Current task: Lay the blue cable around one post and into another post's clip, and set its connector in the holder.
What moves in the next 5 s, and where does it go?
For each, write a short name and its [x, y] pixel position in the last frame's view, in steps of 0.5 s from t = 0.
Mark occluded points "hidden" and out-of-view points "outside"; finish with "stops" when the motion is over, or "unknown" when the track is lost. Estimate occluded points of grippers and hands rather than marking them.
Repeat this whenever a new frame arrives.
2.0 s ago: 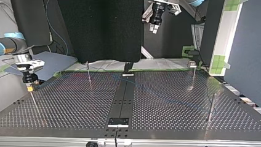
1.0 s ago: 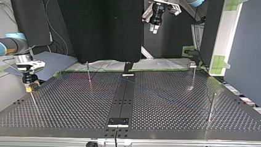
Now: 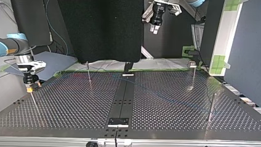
robot's left gripper: [153, 32] [154, 32] [153, 32] [154, 32] [154, 32] [154, 32] [154, 32] [154, 32] [152, 33] [155, 40] [154, 40]
robot's right gripper: [33, 87] [32, 87] [32, 88] [30, 87] [26, 87] [23, 82] [18, 80] [35, 74] [52, 70] [70, 69] [92, 65]

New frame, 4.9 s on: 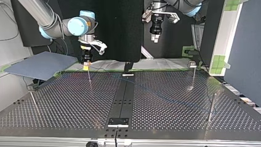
robot's left gripper: [154, 41] [155, 40] [158, 41] stops
robot's right gripper: [86, 66] [107, 60] [120, 49] [117, 41] [116, 44] [122, 42] stops

